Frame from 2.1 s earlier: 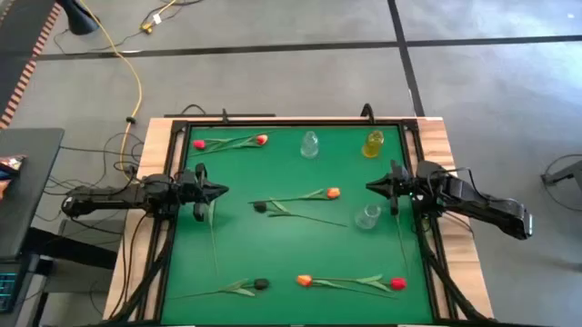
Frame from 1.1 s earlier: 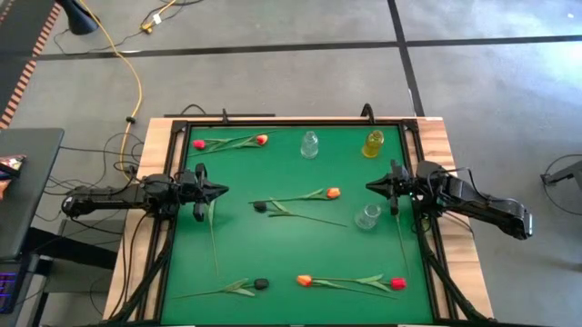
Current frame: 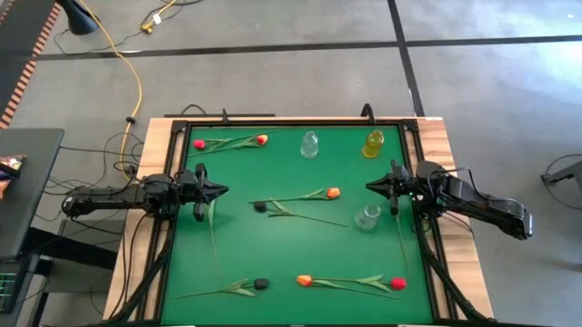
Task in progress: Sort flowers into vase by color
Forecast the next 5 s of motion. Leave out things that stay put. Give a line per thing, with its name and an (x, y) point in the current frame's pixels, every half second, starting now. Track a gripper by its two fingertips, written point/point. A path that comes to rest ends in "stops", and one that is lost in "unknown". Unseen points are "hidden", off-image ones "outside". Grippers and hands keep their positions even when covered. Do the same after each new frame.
robot's left gripper: (228, 190)/(228, 190) (228, 185)/(228, 185) (227, 186)/(227, 186) (223, 189)/(223, 189) (219, 177)/(219, 177) (236, 180)/(236, 180) (244, 182)/(244, 182) stops
robot's right gripper: (366, 187)/(366, 185) (366, 187)/(366, 185) (365, 184)/(365, 182) (367, 178)/(367, 177) (356, 176)/(356, 175) (331, 190)/(330, 188) (349, 186)/(350, 185) (381, 179)/(383, 178) (385, 185)/(387, 185) (389, 193)/(395, 192) (385, 195)/(398, 194)

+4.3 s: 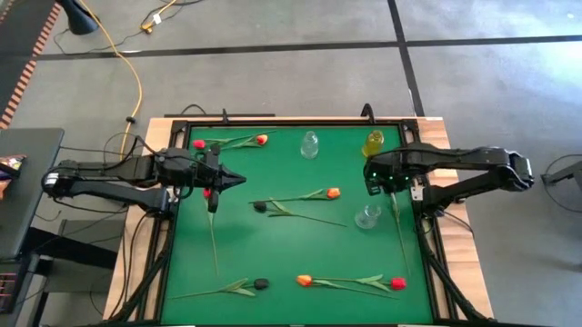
black tulip: (397, 223) (397, 223) (397, 223) (397, 223) (395, 206) (376, 183) (369, 149) (361, 114) (351, 93) (338, 93) (329, 94)
robot's right gripper: (389, 189)/(393, 189) (387, 195)/(398, 194) (388, 195)/(400, 194) (385, 198)/(395, 195) (390, 195)/(391, 194) (371, 176)/(373, 176) (360, 142)/(361, 142) (364, 102)/(365, 102) (343, 80)/(344, 79) (328, 78)/(330, 78) (330, 76)/(331, 76)

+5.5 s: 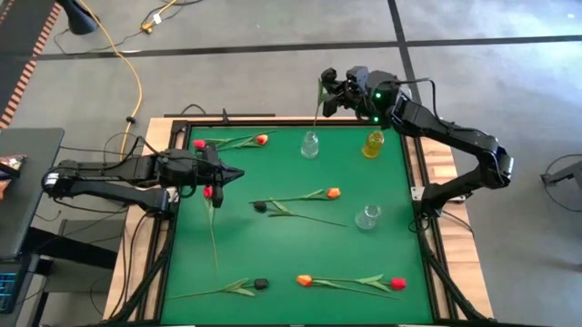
black tulip: (323, 100) (312, 113) (315, 113) stops
robot's left gripper: (244, 173)/(244, 173) (244, 176)/(244, 176) (244, 176)/(244, 176) (244, 178)/(244, 178) (239, 193)/(239, 193) (248, 203)/(248, 203) (248, 200)/(248, 205) (241, 196)/(241, 206) stops
robot's right gripper: (322, 82)/(323, 82) (308, 97)/(312, 95) (311, 114)/(322, 106) (321, 109)/(331, 99) (315, 150)/(321, 137) (307, 199)/(308, 183) (288, 219)/(290, 204) (282, 224)/(286, 211) (287, 219)/(292, 207) (291, 219)/(293, 215) (290, 230)/(290, 229)

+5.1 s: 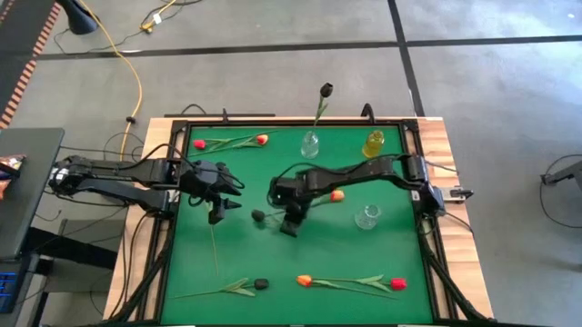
black tulip: (294, 222) (290, 234) (282, 214) (290, 151) (299, 134) (298, 124) (309, 114) (307, 116) (307, 115) (309, 113) (308, 121)
robot's left gripper: (240, 196)/(240, 206) (235, 191)/(235, 201) (224, 171)/(226, 182) (228, 171)/(231, 182) (232, 174)/(235, 183) stops
robot's right gripper: (288, 230)/(288, 230) (284, 236)/(284, 236) (281, 217)/(281, 217) (291, 155)/(291, 155) (297, 129)/(297, 129) (298, 119)/(298, 119) (307, 112)/(307, 112) (306, 115)/(306, 115) (304, 116)/(304, 116) (306, 114)/(308, 111) (307, 125)/(312, 116)

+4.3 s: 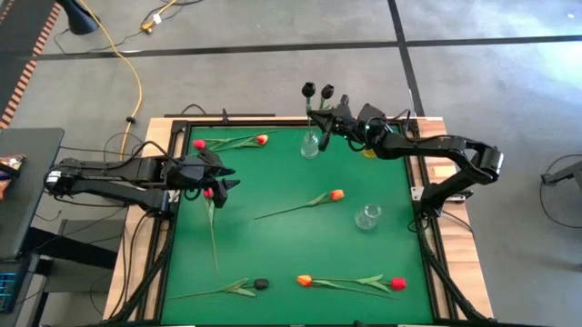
black tulip: (309, 110) (309, 118) (308, 126) (307, 134) stops
robot's left gripper: (235, 173)/(239, 181) (235, 173)/(239, 181) (235, 173)/(239, 181) (236, 175)/(239, 184) (239, 175)/(242, 185) (240, 182)/(241, 192) (239, 201)/(237, 212) (223, 251)/(218, 262) (215, 295)/(213, 305) (220, 291)/(219, 301) (216, 282)/(215, 293)
robot's right gripper: (306, 114)/(307, 112) (305, 118)/(308, 112) (314, 131)/(319, 120) (319, 148)/(322, 135) (311, 185)/(312, 171) (300, 227)/(300, 213) (307, 272)/(309, 259) (319, 281)/(320, 267) stops

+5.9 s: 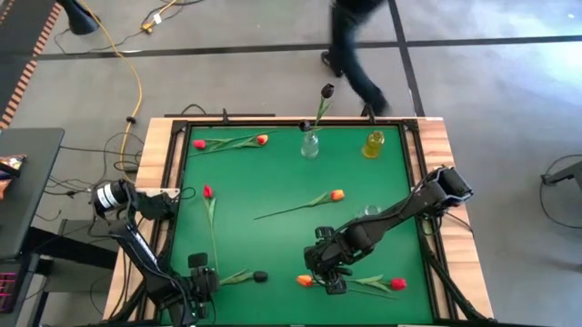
black tulip: (223, 282) (224, 285) (230, 236) (230, 201) (260, 182) (275, 169) (283, 158) (282, 150) (281, 143) stops
robot's left gripper: (214, 280)/(214, 287) (216, 287)/(216, 287) (226, 245)/(226, 245) (226, 206)/(226, 206) (256, 190)/(256, 190) (278, 189)/(278, 189) (281, 174)/(281, 174) (280, 168)/(280, 168) (281, 160)/(281, 160) (281, 155)/(281, 155) (281, 155)/(281, 155)
robot's right gripper: (320, 277)/(318, 262) (320, 277)/(318, 262) (315, 267)/(312, 252) (281, 232)/(284, 219) (295, 190)/(297, 178) (301, 167)/(300, 150) (286, 182)/(282, 163) (279, 189)/(274, 171) (276, 178)/(274, 162) (275, 167)/(274, 161) (275, 162)/(275, 162)

